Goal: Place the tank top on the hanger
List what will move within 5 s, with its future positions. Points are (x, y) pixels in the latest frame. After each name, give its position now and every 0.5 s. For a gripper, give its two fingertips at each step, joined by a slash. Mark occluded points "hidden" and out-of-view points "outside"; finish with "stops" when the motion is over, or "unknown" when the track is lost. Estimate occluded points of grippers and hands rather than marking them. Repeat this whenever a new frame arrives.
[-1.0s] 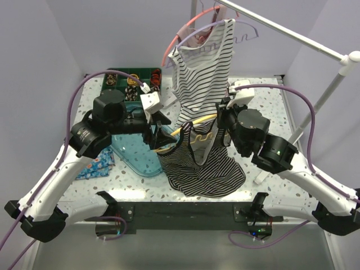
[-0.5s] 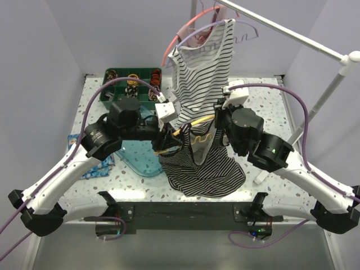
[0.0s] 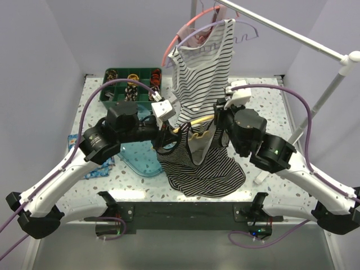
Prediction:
black striped tank top: (201, 163) (201, 163) (202, 152) (213, 108) (206, 117) (208, 112) (215, 97) (215, 96) (214, 93) (214, 97) (214, 98)
yellow hanger: (198, 129) (198, 128) (204, 106) (220, 62) (214, 78) (218, 72) (226, 50) (226, 49) (226, 45) (226, 52) (227, 53)
robot's left gripper: (180, 135)/(181, 137) (180, 136)/(181, 138) (183, 121)/(184, 123) (189, 79)/(191, 81) (192, 104)/(194, 106) (202, 86)/(203, 87) (212, 63)/(213, 64) (211, 62)/(213, 63) (213, 60)/(215, 60) (205, 61)/(212, 65) (179, 67)/(197, 77)
robot's right gripper: (215, 103)/(221, 102) (218, 111)/(242, 108) (242, 120)/(262, 119) (248, 118)/(268, 118) (242, 121)/(263, 121) (226, 137)/(246, 137) (220, 142)/(240, 143) (220, 143)/(240, 143) (219, 144)/(239, 144) (217, 144)/(237, 144) (216, 145)/(236, 144)

